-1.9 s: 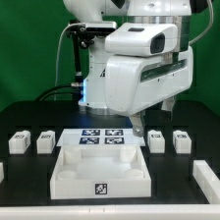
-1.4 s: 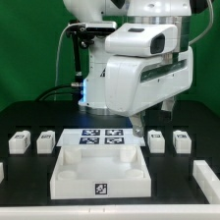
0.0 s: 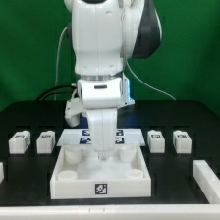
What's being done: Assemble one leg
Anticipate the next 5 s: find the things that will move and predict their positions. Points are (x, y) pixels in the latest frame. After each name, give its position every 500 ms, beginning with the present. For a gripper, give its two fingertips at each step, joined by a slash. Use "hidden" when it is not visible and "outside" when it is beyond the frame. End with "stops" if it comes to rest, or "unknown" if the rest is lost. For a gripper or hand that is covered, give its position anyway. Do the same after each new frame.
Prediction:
white square tabletop: (101, 170) (101, 172) (102, 174) (109, 177) (127, 180) (144, 184) (157, 186) stops
gripper: (103, 159)/(101, 144) (99, 163)/(98, 150) (98, 158)/(98, 156) (98, 158)/(98, 156) (118, 162)/(118, 160) (146, 168)/(145, 167) (148, 170)/(147, 169) (149, 176)/(145, 164) (149, 178)/(144, 162) (151, 164)/(151, 150) (177, 134)/(191, 125)

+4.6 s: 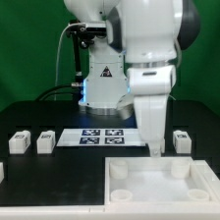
white table leg with tags: (182, 142) (182, 142) (182, 142) (182, 142) (182, 142) (182, 142) (182, 142) (182, 142) (183, 142) (183, 142) (184, 132)
gripper: (157, 155)/(158, 142) (177, 134)/(193, 125) (162, 139)/(190, 132) (163, 141)/(195, 136) (171, 132)/(202, 128) (173, 137)/(203, 133) (170, 140)/(199, 137) (171, 142)/(199, 140) (176, 142)/(194, 140) (179, 141)/(191, 140) (178, 137)/(191, 135)

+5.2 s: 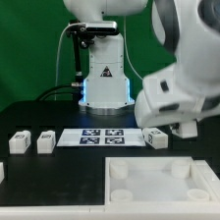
white table leg with tags: (184, 128) (187, 108) (190, 88) (191, 100) (192, 112) (196, 137) (200, 156) (204, 164) (202, 173) (200, 173) (199, 174)
gripper: (177, 129)/(191, 127) (183, 96)/(199, 93) (181, 83)/(197, 81) (177, 85)/(195, 82) (181, 104)/(199, 102) (184, 130)/(203, 127) (189, 150)/(207, 147) (193, 158)/(211, 154) (190, 167)/(208, 163) (187, 167)/(210, 163) (178, 169)/(218, 162)

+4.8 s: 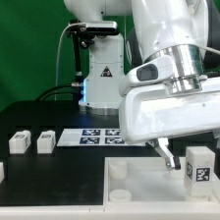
gripper: (179, 169)/(217, 162) (178, 169)/(218, 162) (186, 162)/outside (181, 167)/outside (170, 174)/(212, 162) (183, 169)/(203, 167) (191, 167)/(209, 171) (203, 166)/(211, 174) (189, 163)/(218, 176) (180, 168)/outside (185, 174)/outside

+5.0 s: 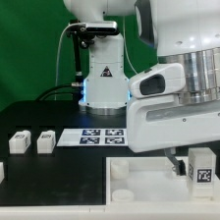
gripper: (185, 174)/outside (189, 172)/(211, 173) (188, 170)/(200, 176) (185, 168)/(201, 179) (179, 166)/outside (181, 173)/outside (189, 171)/(217, 169) (190, 170)/(209, 173) (201, 167)/(206, 174) (192, 164)/(213, 178) (181, 167)/outside

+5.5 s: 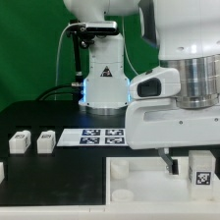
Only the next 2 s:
white square tabletop: (158, 186) (159, 184) (159, 182) (157, 179) (156, 182)
gripper: (178, 174)/outside (192, 171)/(212, 173) (202, 168)/(212, 176) (208, 168)/(208, 177) (209, 165)/(205, 181)

